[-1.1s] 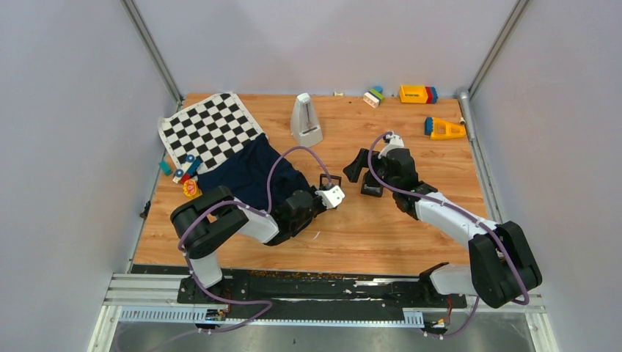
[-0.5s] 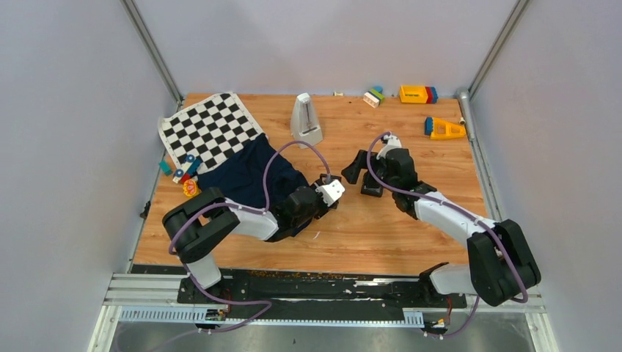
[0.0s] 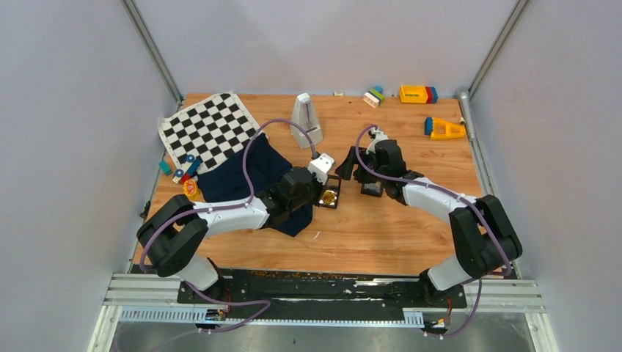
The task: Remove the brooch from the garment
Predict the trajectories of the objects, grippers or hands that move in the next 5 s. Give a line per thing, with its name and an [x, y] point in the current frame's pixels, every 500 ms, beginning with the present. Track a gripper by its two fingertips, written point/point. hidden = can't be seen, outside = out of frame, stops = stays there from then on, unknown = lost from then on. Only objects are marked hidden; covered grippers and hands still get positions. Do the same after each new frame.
black box with gold brooch: [329, 193] [327, 195] [326, 195] [325, 197] [325, 197] hidden hidden [345, 176] stops
robot's left gripper: [326, 185]/[328, 185] [317, 192]/[317, 192] [317, 206]/[317, 206] [315, 215]/[315, 215] [319, 208]/[319, 208] [295, 206]/[295, 206] [288, 201]/[288, 201] [241, 173]/[267, 173] [210, 179]/[238, 179] [211, 177]/[237, 177] [207, 164]/[234, 164]
robot's right gripper: [336, 171]/[352, 173] [330, 175]/[341, 176] [329, 179]/[337, 179] [323, 186]/[331, 184] [320, 196]/[327, 194] [311, 205]/[318, 203] [320, 193]/[329, 191] [361, 163]/[387, 166] [398, 179]/[426, 184] [410, 175]/[438, 180] [413, 169]/[440, 175]

